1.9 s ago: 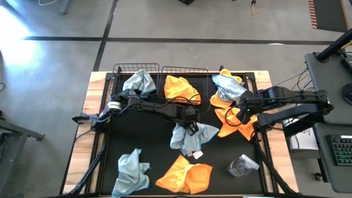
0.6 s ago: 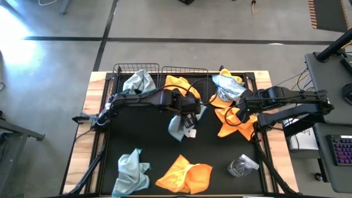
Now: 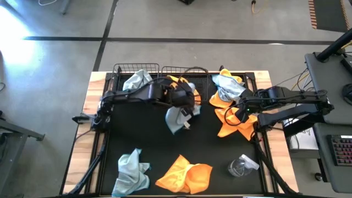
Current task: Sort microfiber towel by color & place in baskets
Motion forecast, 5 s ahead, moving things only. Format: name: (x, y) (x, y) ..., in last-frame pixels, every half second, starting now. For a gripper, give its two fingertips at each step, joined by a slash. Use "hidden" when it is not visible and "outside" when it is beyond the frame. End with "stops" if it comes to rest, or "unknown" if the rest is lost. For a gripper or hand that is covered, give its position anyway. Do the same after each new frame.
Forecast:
light blue towel with white tag: (181, 111) (171, 91) (159, 76) (146, 67) (132, 69) (128, 72) (128, 77) (129, 82) (131, 85) (132, 84) (134, 83)
robot's left gripper: (184, 93)/(184, 93) (170, 67)/(170, 67) (159, 52)/(159, 52) (140, 35)/(140, 35) (120, 36)/(120, 36) (117, 38)/(117, 38) (120, 51)/(120, 51) (117, 60)/(118, 60) (121, 68)/(126, 70) (120, 70)/(124, 71) (132, 85)/(136, 87)

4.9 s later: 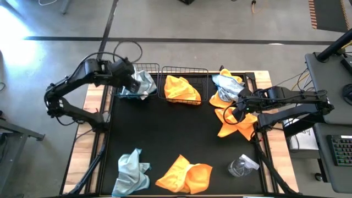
robot's left gripper: (129, 81)/(133, 83) (138, 93)/(142, 96) (136, 105)/(139, 110) (120, 119)/(119, 125) (108, 129)/(105, 134) (110, 133)/(108, 138) (113, 137)/(113, 142) (119, 149)/(119, 154) (122, 154)/(124, 159) (128, 162)/(130, 166) (127, 168)/(130, 173)
robot's right gripper: (238, 107)/(240, 105) (238, 107)/(239, 105) (237, 107)/(238, 105) (235, 106)/(236, 105) (233, 107)/(235, 106) (231, 109)/(233, 107) stops

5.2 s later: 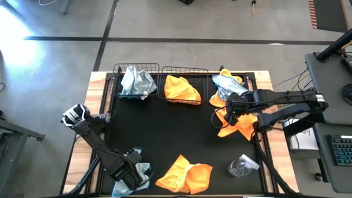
light blue towel: (131, 174) (131, 174) (131, 174) (131, 174) (131, 174) (131, 173) (131, 172) (136, 169) (150, 166) (161, 153) (173, 140)
robot's left gripper: (127, 169)/(130, 173) (130, 173)/(133, 176) (130, 172)/(133, 176) (130, 172)/(133, 175) (132, 174)/(132, 174) (132, 174)/(132, 174) (128, 171)/(128, 171) (133, 171)/(133, 172) (147, 168)/(147, 168) (160, 158)/(160, 158) (172, 137)/(172, 137)

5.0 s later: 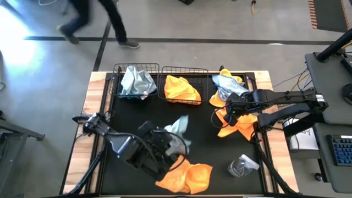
light blue towel: (173, 140) (167, 106) (153, 72) (128, 52) (127, 59) (132, 67) (138, 75) (141, 80) stops
robot's left gripper: (172, 137)/(172, 137) (168, 103)/(168, 103) (149, 65)/(149, 65) (120, 40)/(120, 40) (118, 38)/(118, 38) (124, 42)/(126, 43) (123, 41)/(127, 44) (129, 48)/(132, 51) (126, 52)/(128, 56) (137, 79)/(138, 82) (150, 102)/(151, 105)
robot's right gripper: (232, 111)/(233, 110) (231, 111)/(233, 110) (231, 110)/(233, 109) (231, 110)/(233, 109) (231, 110)/(232, 109) (230, 110)/(231, 109) (230, 110)/(231, 109) (226, 109)/(228, 108) (225, 99)/(226, 98) (232, 93)/(233, 92) (232, 93)/(233, 92)

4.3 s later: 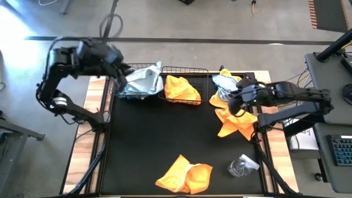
robot's left gripper: (132, 67)/(134, 70) (147, 94)/(148, 97) (156, 114)/(157, 117) (170, 143)/(170, 147) (183, 167)/(183, 171) (192, 174)/(192, 178) (190, 165)/(190, 169) (188, 168)/(188, 171) (189, 169)/(189, 173) (189, 172)/(189, 176) (186, 177)/(186, 180)
robot's right gripper: (229, 94)/(231, 93) (232, 93)/(233, 92) (232, 95)/(233, 93) (232, 96)/(233, 95) (238, 98)/(239, 97) (241, 103)/(242, 101) (247, 103)/(248, 102) stops

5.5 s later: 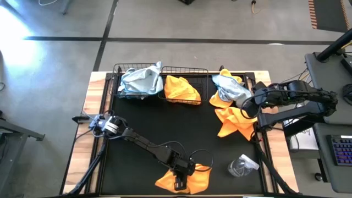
robot's left gripper: (186, 178)/(186, 182) (182, 184)/(182, 188) (184, 181)/(183, 185) (187, 174)/(186, 180) (190, 169)/(189, 176) (196, 172)/(193, 179) (193, 166)/(190, 173) (195, 160)/(193, 167) (192, 160)/(190, 166) stops

